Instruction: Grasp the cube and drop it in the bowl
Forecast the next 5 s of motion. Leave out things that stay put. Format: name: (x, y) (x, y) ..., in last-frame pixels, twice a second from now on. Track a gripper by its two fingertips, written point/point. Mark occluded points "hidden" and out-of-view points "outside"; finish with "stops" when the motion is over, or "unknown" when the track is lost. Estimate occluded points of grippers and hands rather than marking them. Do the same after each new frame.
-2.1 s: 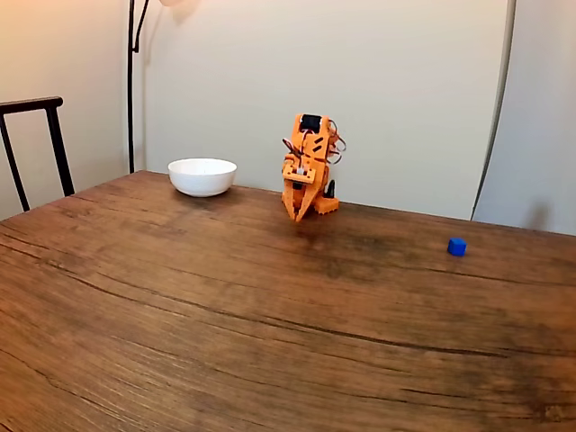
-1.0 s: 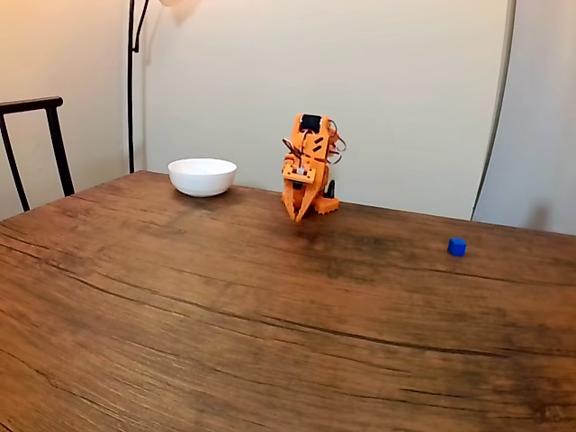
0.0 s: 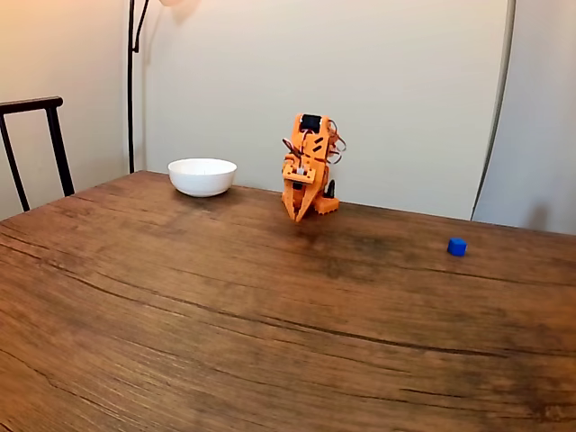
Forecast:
gripper: (295, 216)/(295, 216) (295, 216)/(295, 216) (295, 216)/(295, 216) (308, 216)/(308, 216) (353, 173)/(353, 173) (387, 163)/(387, 163) (411, 144)/(411, 144) (442, 162)/(442, 162) (474, 184)/(474, 184) (470, 197)/(469, 198) (478, 211)/(464, 223)

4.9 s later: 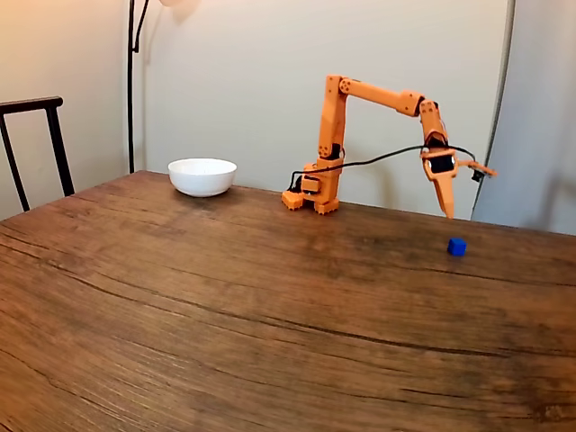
blue cube: (457, 247) (457, 247) (457, 246) (457, 246) (456, 246) (455, 245) (443, 221) (430, 198) (407, 174) (340, 147) (274, 120)
gripper: (475, 207)/(462, 218) (483, 228)/(467, 241) (483, 238)/(465, 251) (483, 239)/(472, 247) (488, 235)/(480, 241) (487, 244)/(479, 250) (486, 245)/(482, 248) (485, 220)/(477, 223) (435, 160)/(424, 163) (343, 122)/(332, 124) (233, 86)/(233, 91)

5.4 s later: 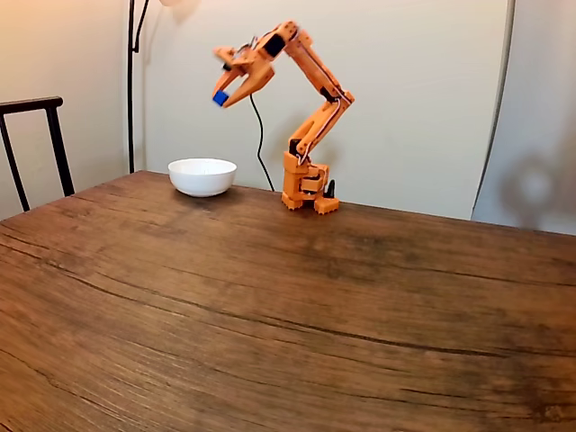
blue cube: (220, 98) (208, 123) (209, 143) (208, 151) hidden hidden hidden hidden hidden hidden hidden
gripper: (202, 88)/(206, 94) (190, 112)/(195, 117) (195, 137)/(200, 141) (192, 140)/(201, 147) (191, 151)/(204, 159) (197, 144)/(207, 151) (240, 137)/(239, 139) (281, 134)/(279, 135) (298, 128)/(298, 128) (306, 163)/(306, 163) (284, 203)/(284, 203)

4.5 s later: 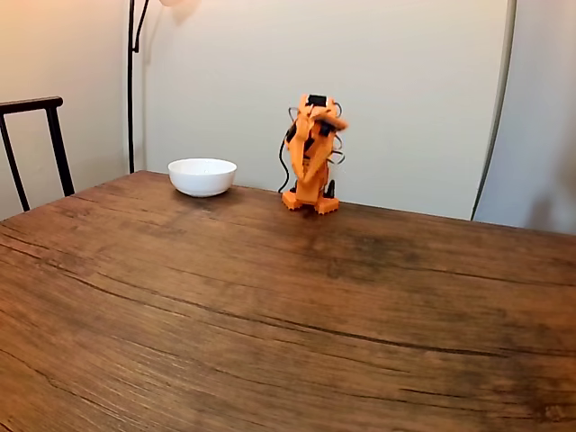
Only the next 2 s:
gripper: (306, 163)/(306, 163) (284, 203)/(284, 203) (281, 213)/(281, 213) stops

